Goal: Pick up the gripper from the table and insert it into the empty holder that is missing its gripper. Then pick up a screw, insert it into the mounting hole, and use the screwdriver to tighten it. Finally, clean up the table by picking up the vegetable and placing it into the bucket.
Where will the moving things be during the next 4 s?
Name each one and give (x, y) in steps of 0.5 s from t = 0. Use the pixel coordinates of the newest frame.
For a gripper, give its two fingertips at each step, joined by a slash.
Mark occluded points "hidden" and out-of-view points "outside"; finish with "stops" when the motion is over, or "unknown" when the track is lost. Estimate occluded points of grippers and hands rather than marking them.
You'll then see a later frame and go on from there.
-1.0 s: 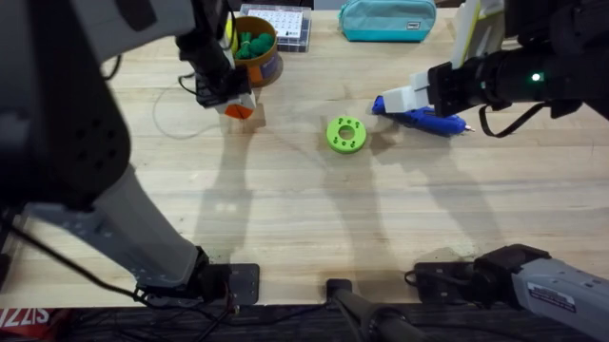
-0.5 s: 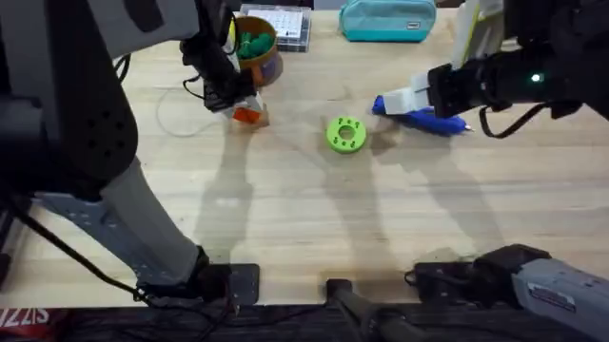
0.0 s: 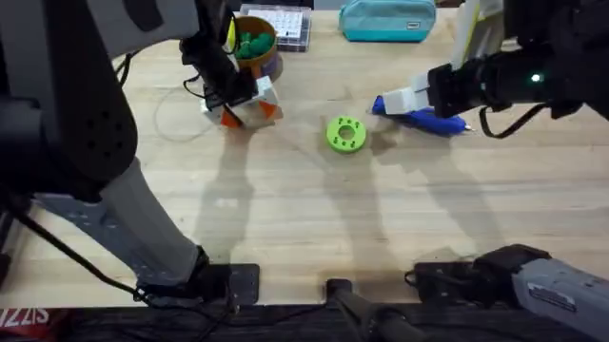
green toy cucumber: hidden (233, 92) (233, 92) (233, 92) (230, 96) (229, 98) (222, 107) (222, 30) (242, 33)
left gripper: (233, 126)/(269, 117) (213, 99)/(245, 82) (217, 101)/(248, 84) (217, 107)/(251, 90) (222, 105)/(240, 96) (224, 105)/(235, 99) (216, 112)/(227, 108) (215, 32)/(226, 26) (236, 34)/(246, 28)

